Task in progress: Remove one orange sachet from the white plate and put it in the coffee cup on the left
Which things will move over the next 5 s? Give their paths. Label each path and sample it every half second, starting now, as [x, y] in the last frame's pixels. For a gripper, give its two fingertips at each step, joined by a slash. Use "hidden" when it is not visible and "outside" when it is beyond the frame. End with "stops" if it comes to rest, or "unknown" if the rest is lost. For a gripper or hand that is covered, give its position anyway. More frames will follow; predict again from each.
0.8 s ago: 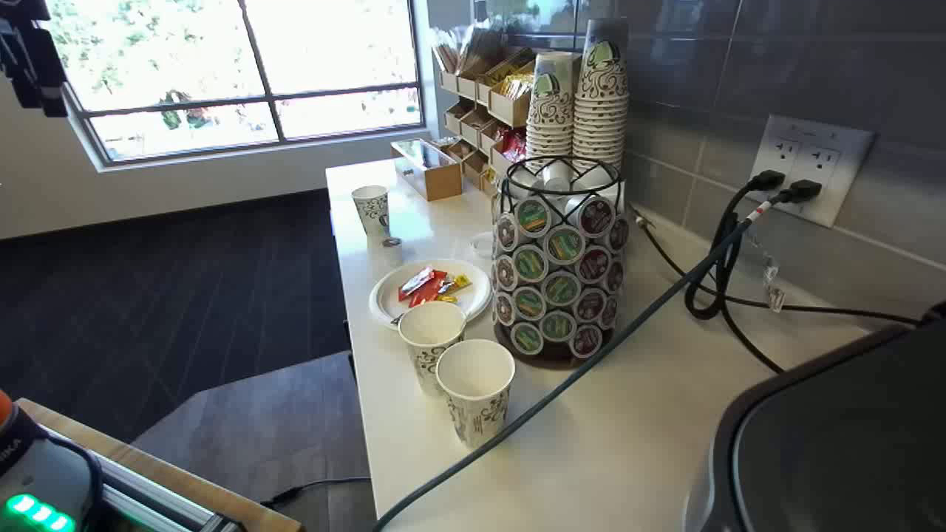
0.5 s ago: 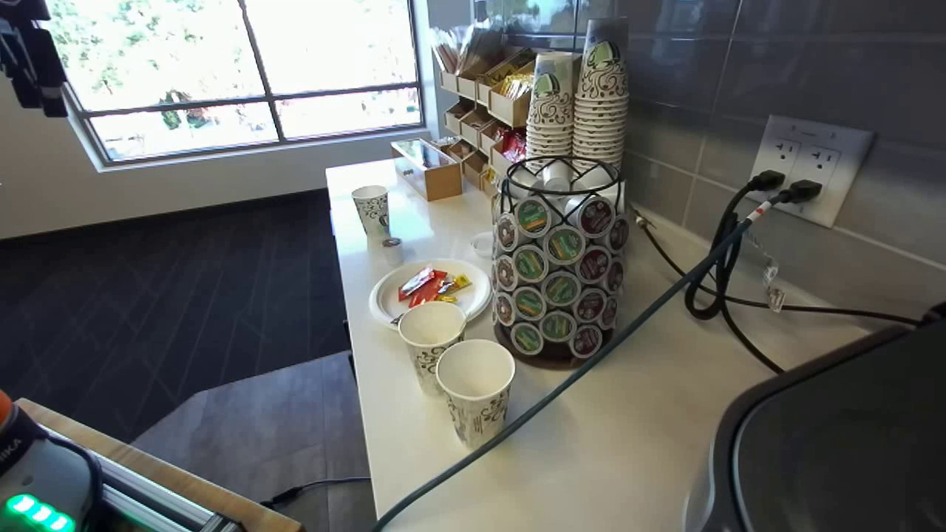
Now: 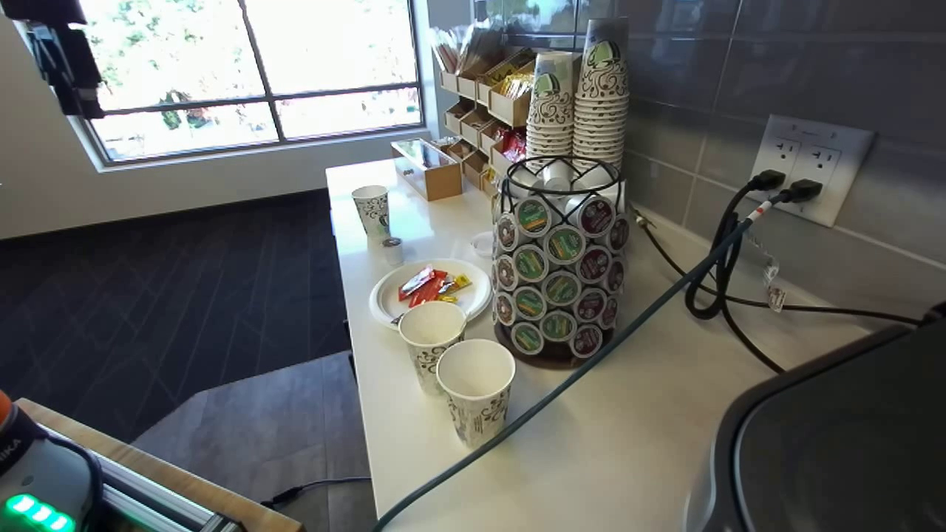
gripper: [99, 120]/[78, 116] [257, 156]/[227, 153] [360, 208]/[319, 203] [379, 252]/[339, 243] [380, 250]/[340, 241] [397, 242]/[355, 238] [432, 253]/[388, 255] [448, 267]/[417, 271] [439, 268]/[434, 268] [427, 268]/[426, 268] [430, 268]/[414, 270]

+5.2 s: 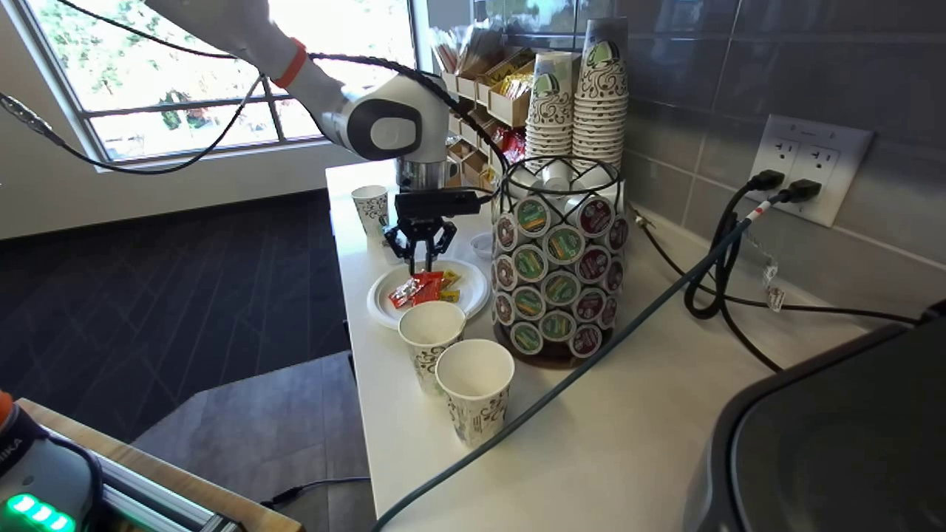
orange and white sachet: [405, 290] [406, 292] [404, 275] [395, 222] [389, 153] [364, 133] [363, 143] [367, 161] [370, 180] hidden hidden
gripper: [430, 270]/[413, 273] [421, 275]/[420, 275] [407, 256]/[407, 256] [399, 202]/[399, 202] [387, 133]/[387, 133] [355, 110]/[355, 110] [356, 122]/[356, 122] [363, 143]/[363, 144] [365, 163]/[365, 164] [377, 165]/[361, 171] [390, 166]/[350, 174]

